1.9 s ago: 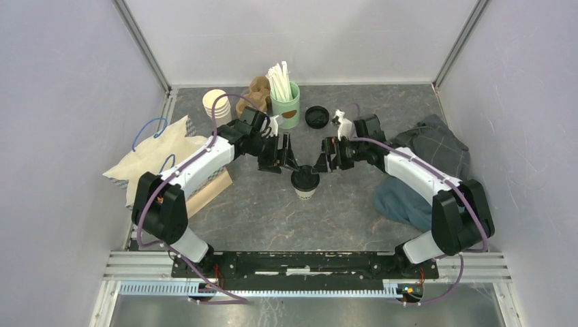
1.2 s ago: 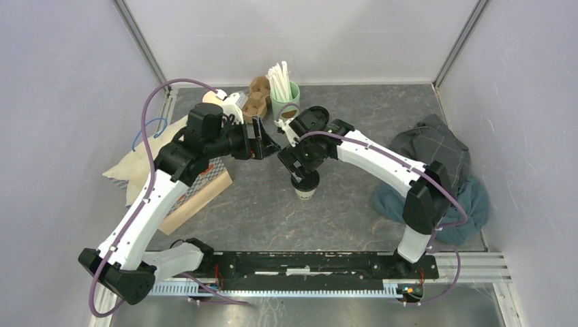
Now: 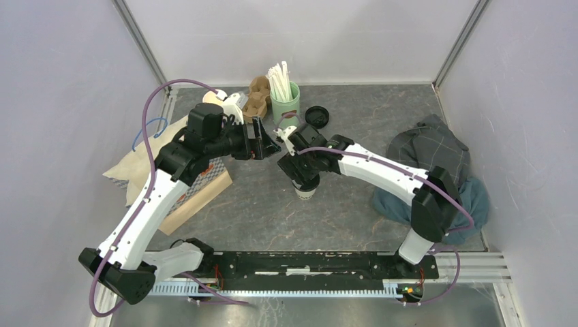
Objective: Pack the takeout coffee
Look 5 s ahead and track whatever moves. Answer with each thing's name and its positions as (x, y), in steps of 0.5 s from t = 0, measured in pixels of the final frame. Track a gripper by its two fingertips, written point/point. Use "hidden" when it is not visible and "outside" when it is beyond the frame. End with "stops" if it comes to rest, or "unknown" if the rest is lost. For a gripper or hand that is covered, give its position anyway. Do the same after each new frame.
white coffee cup with black lid: (305, 182) (309, 180) (346, 153) (373, 147) (379, 148) stops
robot's left gripper: (260, 148)/(279, 148) (261, 148)/(281, 149) (263, 149)/(282, 149) (263, 148)/(282, 149) (264, 149)/(283, 149) (264, 149)/(283, 149) (265, 149)/(284, 150) (266, 150)/(285, 150) (267, 149)/(286, 149) (267, 143)/(287, 142) (239, 102)/(263, 101)
robot's right gripper: (295, 183)/(312, 167) (299, 177)/(316, 163) (338, 146)/(360, 140) (365, 139)/(389, 135) (369, 147)/(394, 142) (370, 143)/(392, 143) (368, 144)/(390, 144) (369, 138)/(391, 139) (376, 138)/(399, 138) (357, 144)/(380, 139) (339, 161)/(360, 154)

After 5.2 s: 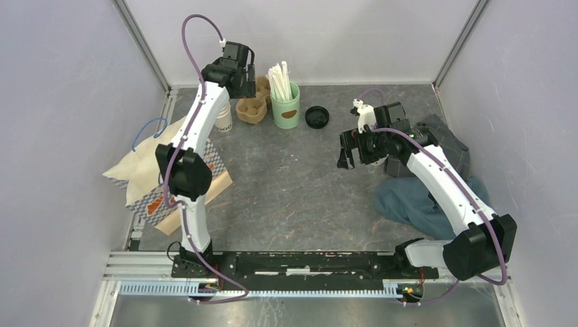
white paper cup: (217, 106) (219, 106) (220, 107) (218, 105) (215, 103) (219, 99) hidden hidden (294, 190) (295, 192) (296, 195)
robot's left gripper: (226, 96)/(248, 95) (223, 93)/(233, 93) (227, 98)/(229, 98) (227, 98)/(227, 98) (219, 92)/(219, 92) (221, 95)/(221, 95) (225, 78)/(225, 78) (279, 144)/(279, 144) (304, 190)/(304, 190) (305, 196)/(307, 198) (306, 173)/(323, 189)
robot's right gripper: (338, 165)/(359, 157) (332, 169)/(351, 161) (331, 169)/(350, 161) (331, 169)/(349, 162) (328, 171)/(346, 162) (328, 171)/(345, 163) (328, 169)/(346, 161) (336, 151)/(358, 145) (340, 152)/(363, 147) (336, 150)/(360, 147) (329, 136)/(351, 135)

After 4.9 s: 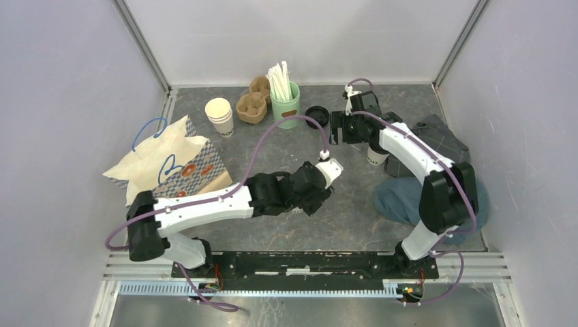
robot's left gripper: (305, 184)/(318, 199) (282, 131)/(307, 145) (277, 130)/(301, 143) (276, 132)/(300, 145) (276, 132)/(300, 145) (276, 132)/(300, 145) (276, 132)/(300, 145) (275, 132)/(300, 145) (275, 132)/(300, 145) (276, 132)/(300, 146) (282, 134)/(306, 147)
robot's right gripper: (331, 141)/(353, 139) (322, 113)/(343, 113) (325, 111)/(333, 111) (327, 114)/(332, 114) (329, 115)/(330, 115) (331, 112)/(331, 112) (333, 113)/(333, 113) (327, 112)/(333, 113) (329, 116)/(331, 117) (331, 114)/(333, 114) (336, 108)/(336, 108)

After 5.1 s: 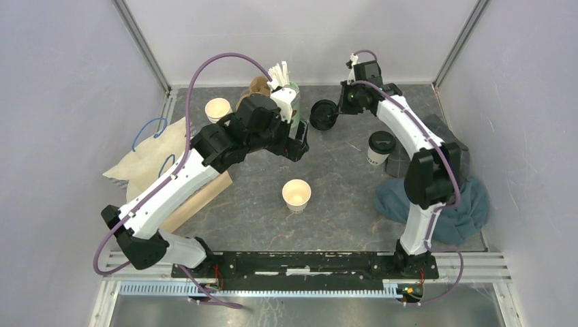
black plastic lid: (324, 112) (318, 111) (325, 110) (323, 114) (321, 117) (321, 117) (321, 117) (320, 111) (323, 120) (329, 132) hidden
robot's left gripper: (283, 136)/(307, 147) (288, 140)/(312, 150) (287, 140)/(310, 151) (287, 139)/(309, 150) (288, 140)/(310, 151) (288, 140)/(310, 151) (288, 140)/(310, 151) (288, 140)/(310, 151) (288, 140)/(310, 151) (319, 151)/(334, 166) (320, 166)/(328, 179)
robot's right gripper: (336, 111)/(336, 111) (330, 112)/(330, 112) (335, 112)/(335, 112) (333, 112)/(335, 113) (333, 113)/(336, 114) (333, 114)/(333, 114) (332, 116)/(333, 116) (332, 110)/(332, 110) (337, 119)/(337, 119) (332, 149)/(332, 149) (330, 153)/(330, 153)

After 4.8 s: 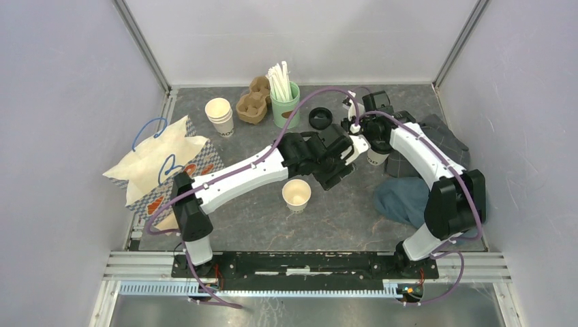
black plastic lid: hidden hidden hidden (309, 118) (323, 128) (323, 132) (324, 135) (323, 136) (318, 144) (313, 152) (302, 178)
robot's left gripper: (322, 165)/(333, 181) (323, 170)/(326, 175) (325, 170)/(325, 170) (312, 115)/(312, 115) (324, 119)/(324, 119) (324, 119)/(324, 119) (323, 122)/(323, 122) (323, 122)/(323, 122) (322, 126)/(323, 121) (268, 131)/(279, 124) (254, 149)/(267, 144)
robot's right gripper: (331, 154)/(331, 154) (330, 153)/(330, 153) (329, 152)/(337, 153) (341, 138)/(356, 130) (327, 137)/(340, 127) (325, 133)/(339, 124) (322, 133)/(336, 124) (320, 134)/(333, 125) (321, 134)/(333, 126) (312, 149)/(325, 143) (293, 179)/(308, 173)

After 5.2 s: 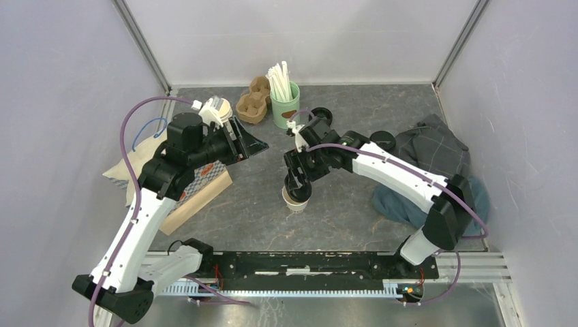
robot's left gripper: (254, 150)/(267, 145) (253, 154)/(266, 149) (252, 154)/(266, 151) (252, 155)/(266, 151) (252, 155)/(266, 151) (272, 176)/(288, 171) (272, 193)/(288, 186) (276, 196)/(292, 187) (280, 195)/(293, 187) (283, 195)/(291, 191) (284, 195)/(290, 192)
robot's right gripper: (291, 186)/(306, 179) (286, 186)/(302, 176) (289, 191)/(304, 179) (288, 191)/(305, 177) (285, 189)/(303, 175) (314, 173)/(332, 167) (304, 184)/(312, 180) (302, 184)/(307, 181) (303, 183)/(307, 181) (303, 183)/(308, 181) (307, 189)/(312, 188)

